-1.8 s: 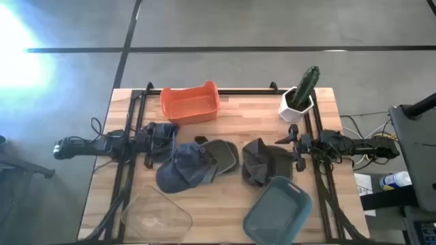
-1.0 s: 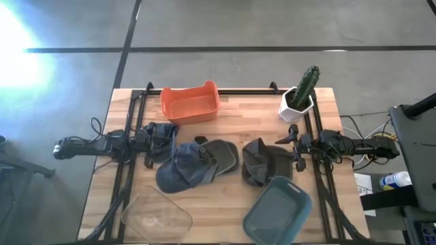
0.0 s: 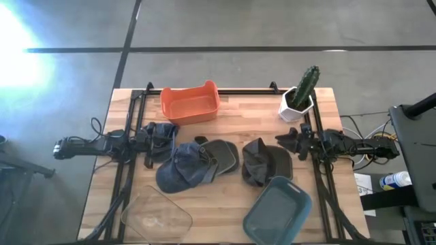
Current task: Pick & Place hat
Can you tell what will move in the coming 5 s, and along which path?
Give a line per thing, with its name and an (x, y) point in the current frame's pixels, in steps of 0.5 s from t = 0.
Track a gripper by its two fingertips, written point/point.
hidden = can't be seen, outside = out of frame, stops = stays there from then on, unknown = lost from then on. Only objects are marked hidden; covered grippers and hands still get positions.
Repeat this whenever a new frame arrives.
black baseball cap: (266, 162) (266, 162) (266, 162) (266, 162) (266, 162) (266, 159) (265, 155) (264, 150) (267, 156) (275, 183) (276, 206)
black baseball cap: (266, 163) (266, 163) (266, 163) (266, 163) (266, 163) (265, 161) (264, 158) (263, 155) stops
teal plastic bin: (277, 213) (277, 213) (277, 213) (277, 213) (277, 213) (277, 214) (277, 216) (277, 217) (277, 217) (277, 217) (270, 218)
robot's right gripper: (277, 141)/(275, 137) (271, 149)/(271, 146) (272, 146)/(276, 140) (269, 151)/(270, 144) (273, 152)/(273, 145) (274, 154)/(274, 148) (276, 154)/(276, 153) (276, 140)/(276, 140) (282, 136)/(282, 136) (283, 165)/(283, 165) (284, 192)/(284, 192)

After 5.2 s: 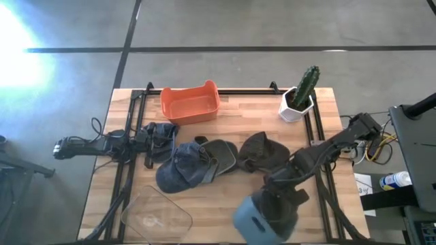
black baseball cap: (275, 212) (262, 195) (249, 216) (255, 219) stops
teal plastic bin: (265, 219) (251, 221) (251, 221) (259, 220) (263, 219) stops
robot's left gripper: (173, 141)/(172, 149) (173, 141)/(172, 149) (173, 141)/(172, 149) (173, 141)/(172, 149) (173, 141)/(172, 149) (165, 130)/(160, 133) (167, 121)/(167, 120) (171, 138)/(178, 139) (173, 142)/(181, 143) (163, 144)/(171, 145) (166, 145)/(166, 145)
robot's right gripper: (279, 188)/(279, 187) (273, 175)/(273, 175) (260, 191)/(260, 190) (262, 202)/(262, 202) (278, 192)/(275, 186) (275, 175)/(276, 167) (271, 171)/(272, 164) (275, 168)/(276, 161) (277, 165)/(278, 157) stops

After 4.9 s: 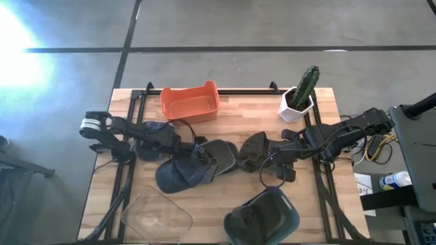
navy baseball cap: (154, 141) (146, 131) (191, 88) (196, 95) (194, 102) stops
navy baseball cap: (183, 168) (183, 168) (183, 168) (183, 168) (183, 168) (183, 168) (182, 168) (182, 168) (181, 167) (179, 149) (178, 140)
grey-green baseball cap: (211, 161) (211, 161) (211, 161) (211, 161) (211, 161) (211, 161) (210, 161) (210, 160) (207, 159) (209, 131) (202, 91)
grey-green baseball cap: (215, 158) (215, 158) (215, 158) (215, 158) (215, 158) (215, 158) (215, 158) (214, 157) (213, 157) (217, 149) (218, 146)
robot's left gripper: (165, 144)/(166, 145) (160, 134)/(160, 134) (194, 102)/(194, 102) (194, 103)/(194, 103) (190, 108)/(192, 112) (183, 131)/(186, 138) (178, 159)/(181, 166) (179, 163)/(182, 169) (182, 166)/(185, 172) (193, 138)/(197, 145) (189, 126)/(194, 134)
robot's right gripper: (277, 164)/(278, 156) (274, 161)/(275, 154) (272, 159)/(272, 154) (271, 156)/(271, 152) (270, 156)/(271, 152) (268, 159)/(269, 155) (242, 166)/(240, 162) (230, 168)/(229, 164) (224, 163)/(224, 161) (230, 146)/(230, 146) (223, 113)/(223, 113)

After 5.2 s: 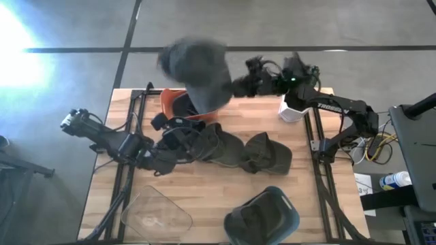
navy baseball cap: (178, 138) (181, 134) (189, 114) (191, 107) (193, 104) stops
grey-green baseball cap: (197, 72) (198, 68) (211, 57) (214, 52) (211, 54) (209, 59) (211, 68) (232, 94) (195, 184) (165, 200) (142, 213)
robot's left gripper: (190, 119)/(197, 126) (189, 106)/(195, 112) (186, 92)/(193, 97) (195, 76)/(203, 81) (198, 72)/(205, 77) (196, 72)/(196, 72) (191, 76)/(191, 76) (215, 104)/(215, 104) (182, 164)/(182, 164) (154, 182)/(154, 182) (134, 202)/(134, 202)
robot's right gripper: (223, 85)/(223, 85) (220, 77)/(220, 77) (222, 69)/(222, 69) (219, 66)/(219, 66) (217, 68)/(217, 68) (217, 71)/(217, 72) (223, 89)/(226, 89) (253, 94)/(258, 91) (256, 96)/(261, 92) (256, 98)/(261, 94) (254, 99)/(259, 95)

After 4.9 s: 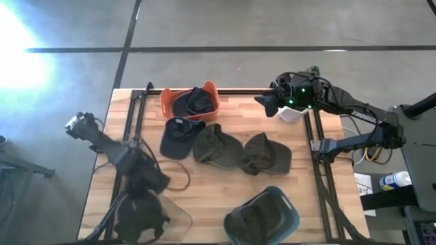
grey-green baseball cap: (141, 214) (144, 212) (165, 201) (163, 204) (161, 207) (155, 214) (157, 203) (161, 199) (167, 199) stops
clear plastic bin: (156, 218) (157, 218) (175, 212) (173, 214) (171, 216) (160, 221) (158, 215) (163, 211) (167, 208) stops
robot's left gripper: (135, 200)/(135, 201) (142, 198)/(142, 198) (159, 186)/(159, 186) (176, 182)/(176, 183) (163, 194)/(163, 194) (157, 203)/(157, 203) (151, 191)/(151, 191) (161, 187)/(162, 190) (162, 179)/(164, 187) (174, 169)/(177, 176) (176, 174)/(180, 181)
robot's right gripper: (255, 98)/(260, 94) (253, 103)/(259, 99) (252, 104)/(257, 100) (251, 105)/(257, 102) (253, 108)/(259, 104) (253, 107)/(259, 104) (254, 108)/(259, 104) (254, 108)/(259, 104) (254, 122)/(259, 118) (241, 140)/(245, 134) (237, 149)/(240, 144)

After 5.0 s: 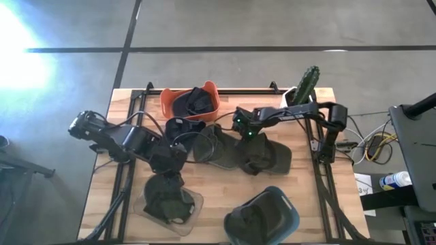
grey-green baseball cap: (217, 147) (216, 149) (230, 148) (230, 167) (220, 165) (216, 164) (208, 159) (208, 152) stops
robot's left gripper: (176, 174)/(180, 181) (175, 173)/(179, 180) (193, 157)/(196, 165) (217, 139)/(220, 147) (229, 141)/(230, 150) (229, 145)/(229, 146) (214, 141)/(214, 141) (199, 134)/(199, 134) stops
robot's right gripper: (237, 149)/(240, 144) (235, 145)/(235, 144) (249, 133)/(249, 133) (244, 146)/(244, 146) (239, 145)/(239, 145) (239, 147)/(239, 146) (238, 137)/(238, 126) (229, 141)/(228, 130) (225, 141)/(224, 130) (225, 133)/(225, 123) (220, 142)/(220, 136)

